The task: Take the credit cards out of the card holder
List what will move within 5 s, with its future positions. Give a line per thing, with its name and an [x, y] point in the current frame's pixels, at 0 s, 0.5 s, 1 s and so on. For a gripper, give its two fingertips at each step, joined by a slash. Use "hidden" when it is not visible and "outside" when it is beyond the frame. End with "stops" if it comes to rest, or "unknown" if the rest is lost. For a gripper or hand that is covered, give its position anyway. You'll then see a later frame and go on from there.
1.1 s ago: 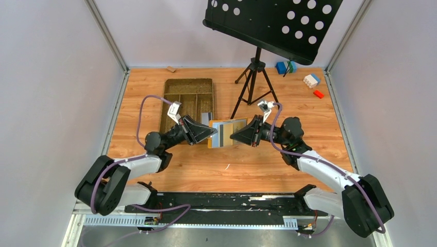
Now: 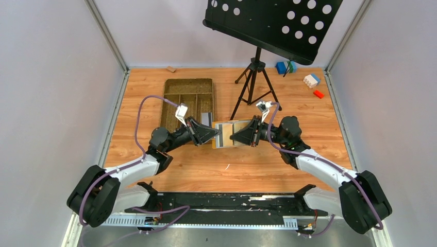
tan card holder: [231, 134] [229, 133] [228, 132] [231, 134] [230, 134] [227, 132] [223, 133] [225, 134] [226, 135] [226, 135] [219, 134]
gold credit card with black stripe: [226, 134] [225, 134] [226, 133] [225, 135] [225, 136] [227, 132] [226, 133] [222, 136] [221, 136] [222, 136] [214, 134]
robot's right gripper: [230, 136]/[230, 136] [230, 135]/[230, 135] [231, 134]/[231, 134] [230, 136]/[230, 136] [231, 135]/[231, 135] [233, 133]/[233, 133] [234, 132]/[234, 132] [228, 136]/[228, 136] [225, 139]/[225, 139] [225, 139]/[227, 138] [230, 131]/[240, 126]

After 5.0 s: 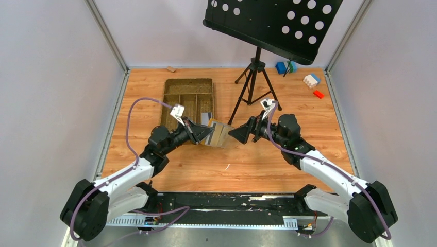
tan card holder: [219, 134] [219, 131] [221, 129] [218, 124] [220, 130] [220, 133] stops
gold credit card with black stripe: [214, 134] [214, 131] [214, 129] [214, 125] [214, 131] [215, 134] stops
robot's left gripper: [214, 128]/[214, 128] [210, 124]/[210, 124] [210, 123]/[210, 123] [209, 124]/[212, 124] [212, 129]/[217, 129] [210, 133]/[215, 134] stops
robot's right gripper: [229, 132]/[239, 126] [230, 133]/[239, 131] [229, 137]/[231, 134] [230, 130]/[230, 130] [232, 136]/[232, 136] [232, 139]/[233, 139] [232, 139]/[232, 139] [233, 137]/[236, 137] [237, 132]/[244, 130] [232, 136]/[237, 133] [226, 142]/[229, 140]

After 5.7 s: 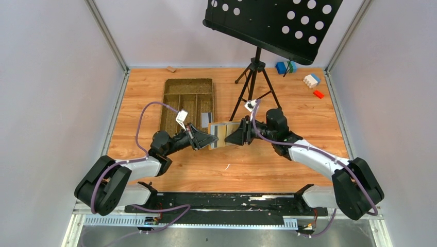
tan card holder: [225, 134] [226, 135] [227, 136] [226, 135] [214, 131] [198, 126] [186, 123] [174, 121] [164, 118] [184, 118] [198, 115]
gold credit card with black stripe: [220, 136] [221, 136] [222, 137] [223, 136] [224, 133] [225, 130] [214, 128] [201, 127] [188, 126] stops
robot's left gripper: [218, 138]/[218, 138] [219, 138]/[219, 138] [219, 138]/[219, 138] [218, 138]/[218, 138] [211, 134]/[211, 134] [195, 131]/[195, 131] [161, 125]/[162, 125] [157, 128]/[158, 127] [158, 128]/[159, 128] [171, 127]/[173, 127] [193, 119]/[194, 120]
robot's right gripper: [225, 139]/[228, 137] [225, 139]/[226, 137] [226, 139]/[226, 138] [227, 138]/[227, 138] [229, 136]/[229, 136] [230, 132]/[230, 132] [209, 125]/[209, 125] [188, 119]/[188, 119] [186, 120]/[191, 120] [214, 118]/[228, 112] [227, 126]/[242, 121]

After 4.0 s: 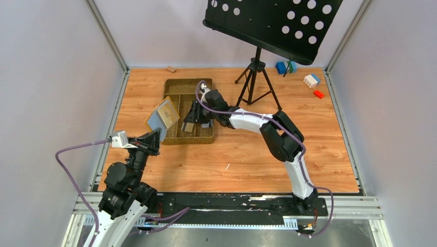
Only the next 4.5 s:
tan card holder: [163, 118] [183, 118] [200, 116] [187, 112] [178, 111] [176, 111] stops
gold credit card with black stripe: [188, 126] [189, 125] [189, 124] [189, 124] [189, 124] [193, 131] [198, 141] [190, 144] [183, 145] [178, 138]
silver credit card: [206, 119] hidden hidden [206, 119] [206, 120] [207, 122] [208, 132] [203, 139] [197, 143] [193, 137]
woven divided tray: [188, 111] [188, 111] [188, 111] [188, 111] [188, 113] [187, 120] [193, 116] [194, 120] [195, 121] [193, 115]
robot's left gripper: [158, 128]/[159, 128] [168, 128]/[169, 128] [194, 120]/[195, 120] [176, 117]/[177, 117] [173, 120]/[174, 120] stops
robot's right gripper: [185, 120]/[190, 120] [210, 117]/[224, 112] [227, 126]/[242, 121] [210, 120]/[224, 116] [213, 124]/[217, 123] [222, 128]/[222, 128] [229, 121]/[229, 121] [226, 125]/[226, 125] [222, 130]/[222, 130] [212, 124]/[225, 124]

